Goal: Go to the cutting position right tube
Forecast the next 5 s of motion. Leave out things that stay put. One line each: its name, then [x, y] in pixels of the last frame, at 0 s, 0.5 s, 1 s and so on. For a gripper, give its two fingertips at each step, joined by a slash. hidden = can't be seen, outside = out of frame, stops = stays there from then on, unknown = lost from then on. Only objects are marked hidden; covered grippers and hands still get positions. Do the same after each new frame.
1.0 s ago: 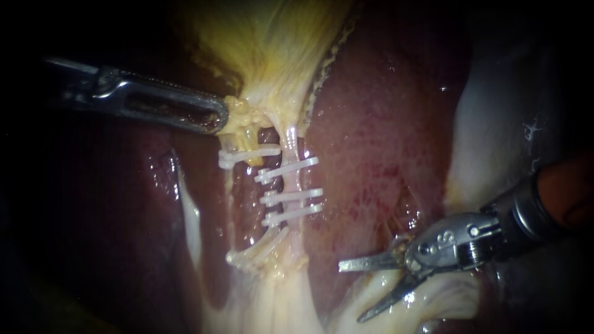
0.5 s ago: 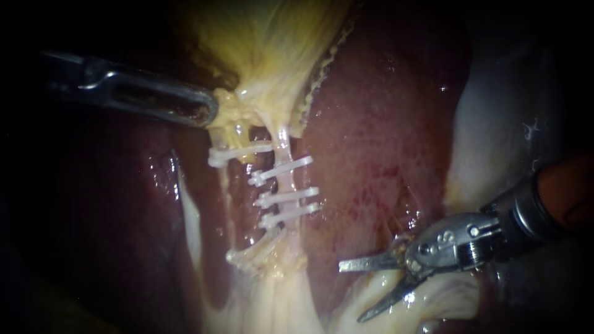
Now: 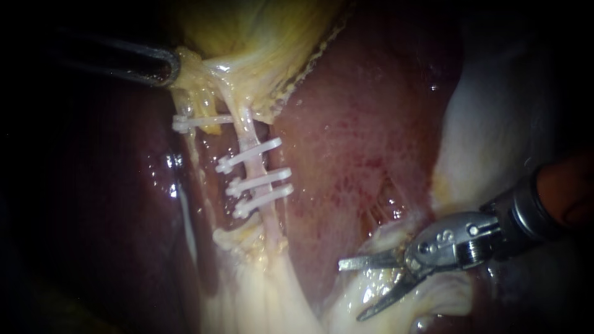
pale tube with three white clips: [258, 173] [258, 173] [258, 174] [260, 176] [260, 176] [262, 176] [258, 177] [250, 180] [247, 181] [244, 183] [241, 184]
right gripper: [339, 265]/[357, 319] [329, 226]/[340, 277] [317, 185]/[319, 231] [294, 145]/[286, 179] [272, 150]/[266, 174] [259, 155]/[253, 178] [226, 161]/[229, 187] [200, 164]/[223, 190] [191, 167]/[214, 200] [181, 169]/[206, 210] [174, 171]/[200, 218]

